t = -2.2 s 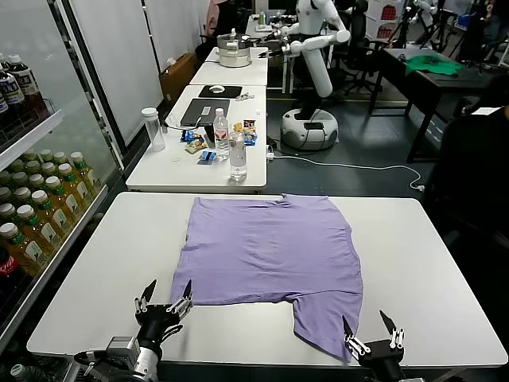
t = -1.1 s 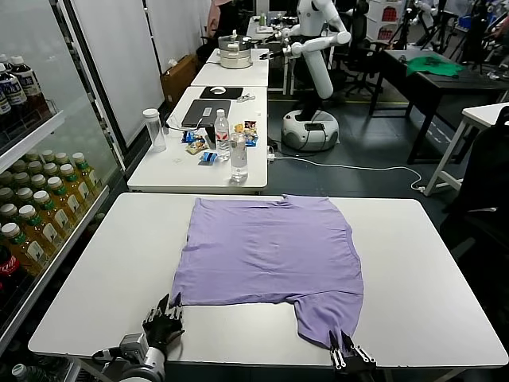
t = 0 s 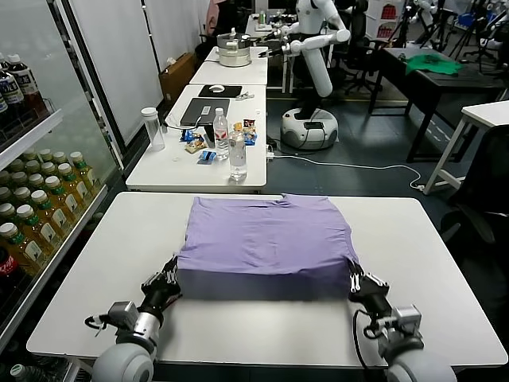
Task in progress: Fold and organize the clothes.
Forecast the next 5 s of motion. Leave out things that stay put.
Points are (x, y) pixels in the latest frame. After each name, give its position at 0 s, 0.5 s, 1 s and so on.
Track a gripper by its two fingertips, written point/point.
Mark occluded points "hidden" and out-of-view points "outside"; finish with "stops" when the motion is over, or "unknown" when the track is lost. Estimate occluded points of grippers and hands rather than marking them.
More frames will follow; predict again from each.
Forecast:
purple T-shirt: (269, 244) (268, 236) (266, 234) (267, 234) (267, 234) (268, 235) (271, 245) (275, 258) (278, 271) (280, 284) (281, 286)
robot's left gripper: (175, 256)/(177, 256) (180, 247)/(181, 247) (171, 243)/(186, 242) (170, 257)/(199, 255) (172, 257)/(191, 256) (184, 257)/(187, 257) (187, 263)/(189, 262) (178, 277)/(180, 276) (168, 290)/(170, 290) (160, 296)/(171, 296) (158, 268)/(188, 268)
robot's right gripper: (345, 248)/(342, 248) (327, 227)/(325, 228) (337, 230)/(322, 234) (373, 247)/(343, 251) (364, 261)/(344, 263) (352, 265)/(348, 265) (352, 271)/(350, 271) (361, 291)/(359, 292) (377, 313)/(374, 314) (387, 298)/(368, 303) (382, 252)/(351, 257)

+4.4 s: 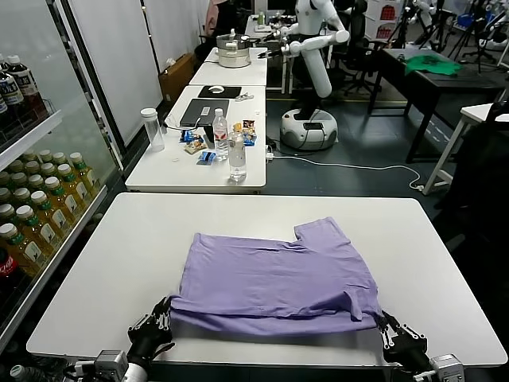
purple T-shirt: (280, 284) (281, 285) (282, 287) (282, 288) (282, 288) (282, 286) (281, 286) (281, 287) (281, 296) (281, 303) (281, 303)
robot's left gripper: (163, 299)/(170, 299) (156, 275)/(184, 275) (175, 248)/(205, 248) (180, 238)/(207, 239) (191, 242)/(207, 242) (199, 243)/(201, 243) (196, 238)/(197, 237) (194, 251)/(195, 251) (191, 266)/(193, 266) (181, 269)/(199, 271) (173, 283)/(202, 283)
robot's right gripper: (386, 305)/(370, 309) (386, 261)/(354, 267) (365, 227)/(337, 231) (348, 220)/(323, 223) (338, 228)/(321, 230) (330, 231)/(327, 231) (341, 221)/(339, 221) (361, 229)/(359, 230) (370, 258)/(367, 258) (376, 268)/(356, 271) (381, 274)/(349, 279)

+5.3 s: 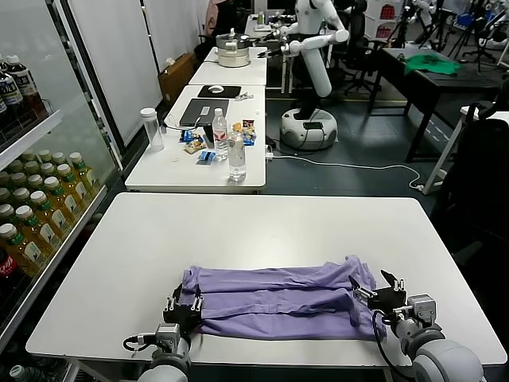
purple T-shirt: (281, 303) (279, 302) (212, 293) (213, 288) (228, 286) (239, 288) (240, 290) (241, 293) (230, 290) (218, 287) (207, 283)
robot's left gripper: (181, 289)/(198, 290) (182, 291)/(184, 291) (117, 267)/(119, 266) (138, 242)/(140, 242) (212, 245)/(213, 244) (260, 254)/(265, 252) (248, 259)/(267, 252) (190, 277)/(219, 272) (194, 284)/(215, 282) (200, 283)/(204, 282) (168, 264)/(169, 263)

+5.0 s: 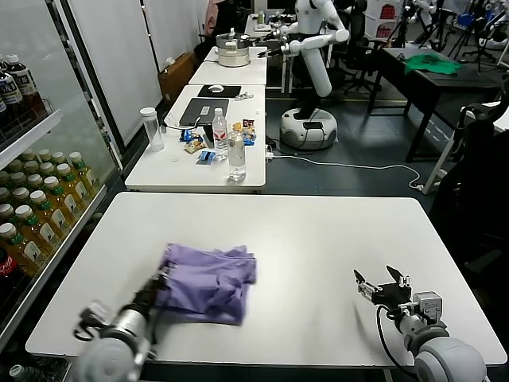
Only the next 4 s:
purple T-shirt: (207, 283) (155, 270) (175, 267) (211, 279) (218, 281) (218, 281) (232, 274) (251, 265) (269, 256)
robot's left gripper: (168, 264)/(169, 263) (108, 222)/(110, 220) (201, 248)/(203, 247) (244, 250)/(258, 251) (183, 250)/(214, 248) (143, 253)/(176, 248) (133, 255)/(167, 249) (135, 257)/(169, 251) (140, 258)/(175, 253)
robot's right gripper: (386, 269)/(354, 273) (382, 269)/(350, 272) (384, 266)/(352, 270) (374, 255)/(342, 259) (317, 255)/(288, 260) (276, 272)/(249, 278) (268, 267)/(257, 270) (298, 242)/(293, 243) (335, 228)/(314, 233)

